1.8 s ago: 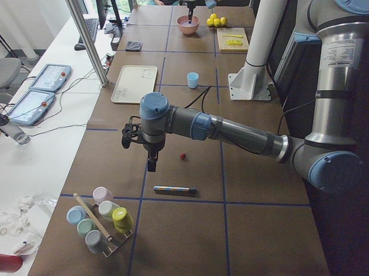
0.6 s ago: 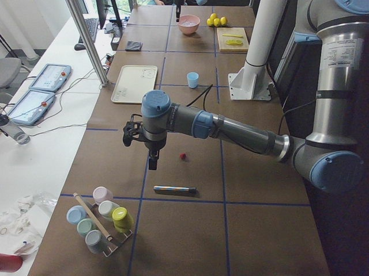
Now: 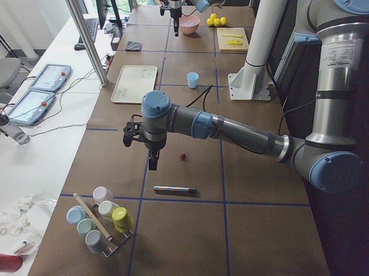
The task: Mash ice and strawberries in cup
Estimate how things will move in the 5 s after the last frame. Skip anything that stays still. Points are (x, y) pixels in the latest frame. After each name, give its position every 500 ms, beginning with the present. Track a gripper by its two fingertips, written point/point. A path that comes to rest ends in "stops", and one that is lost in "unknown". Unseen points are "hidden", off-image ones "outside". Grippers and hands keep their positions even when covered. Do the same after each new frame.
clear ice cube: (176, 36) (184, 53) (189, 65) (190, 68) (192, 72) (193, 75) hidden hidden hidden hidden hidden
robot's left gripper: (154, 168)/(156, 149) (153, 169)/(157, 149) (153, 169)/(157, 150) (153, 169)/(157, 150) (153, 169)/(157, 150) (153, 169)/(157, 149) (153, 168)/(157, 149) (157, 163)/(161, 145) (165, 156)/(169, 139) (172, 155)/(175, 139) (174, 156)/(176, 141)
robot's right gripper: (177, 37)/(177, 36) (185, 56)/(185, 54) (189, 68)/(189, 66) (192, 73)/(192, 71) (194, 75)/(194, 73) (194, 76)/(194, 72) (194, 76)/(194, 68) (187, 67)/(188, 60) (178, 47)/(180, 41) (170, 28)/(171, 23) (169, 15)/(169, 10)

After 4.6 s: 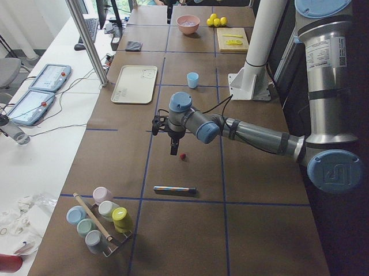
red strawberry: (183, 156) (183, 156) (183, 156) (183, 156) (183, 156) (183, 157) (183, 157) (182, 152) (182, 143) (181, 134) (184, 117)
robot's left gripper: (173, 154)/(175, 138) (175, 157)/(176, 142) (181, 159)/(181, 145) (182, 161)/(182, 147) (183, 162)/(182, 150) (183, 162)/(183, 151) (183, 161)/(183, 151) (183, 159)/(183, 154) (183, 159)/(183, 154) (182, 141)/(182, 137) (182, 107)/(181, 103)
robot's right gripper: (169, 25)/(170, 19) (170, 13)/(169, 7) (172, 8)/(171, 3) (172, 8)/(171, 3) (172, 8)/(171, 3) (172, 8)/(171, 3) (172, 7)/(171, 3) (172, 7)/(171, 3) (172, 7)/(171, 3) (173, 8)/(172, 3) (176, 5)/outside

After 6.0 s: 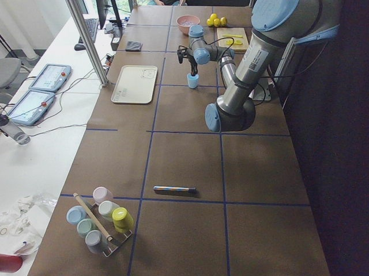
robot's left gripper: (193, 77)/(193, 73) (194, 75)/(193, 72) (194, 76)/(194, 71) (195, 78)/(193, 68) (189, 85)/(188, 74) (177, 99)/(179, 88) (167, 124)/(171, 112) (160, 150)/(165, 137) (160, 167)/(164, 153) (159, 186)/(162, 170) (160, 197)/(163, 181)

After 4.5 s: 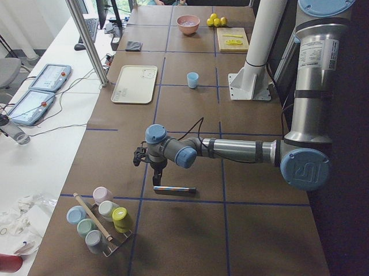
steel muddler with black tip: (175, 189) (175, 189) (175, 189) (175, 189) (175, 189) (175, 189) (175, 189) (175, 188) (175, 186) (168, 165) (157, 133)
robot's left gripper: (159, 185)/(162, 170) (160, 197)/(163, 181) (161, 199)/(163, 182) (161, 199)/(163, 183) (160, 198)/(162, 182) (161, 197)/(164, 181) (163, 196)/(166, 180) (164, 196)/(166, 183) (164, 192)/(164, 187) (162, 176)/(163, 171) (146, 137)/(148, 132)

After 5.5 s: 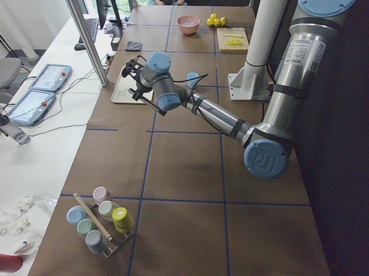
steel muddler with black tip: (147, 102) (157, 84) (166, 66) (178, 56) (187, 54) (190, 53) (191, 53) (190, 55) (189, 59) (188, 62) (188, 65)
robot's left gripper: (136, 98)/(139, 94) (141, 71)/(145, 67) (158, 58)/(161, 55) (172, 47)/(176, 44) (183, 48)/(187, 46) (186, 47)/(189, 44) (186, 47)/(189, 44) (185, 49)/(188, 47) (183, 54)/(186, 51) (183, 55)/(186, 53) (183, 58)/(186, 56)

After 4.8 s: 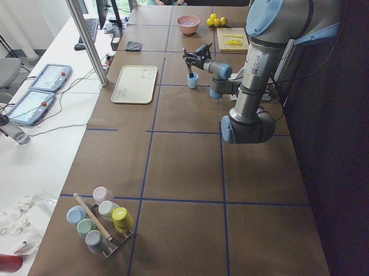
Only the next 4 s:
steel muddler with black tip: (188, 64) (188, 67) (189, 65) (189, 60) (186, 54) (181, 61) (175, 82) (168, 103) (165, 116)
robot's left gripper: (183, 57)/(186, 55) (183, 60)/(186, 58) (183, 61)/(186, 59) (183, 55)/(187, 52) (182, 42)/(186, 39) (171, 54)/(174, 51) (155, 77)/(158, 74) (152, 103)/(153, 99) (159, 129)/(159, 124)

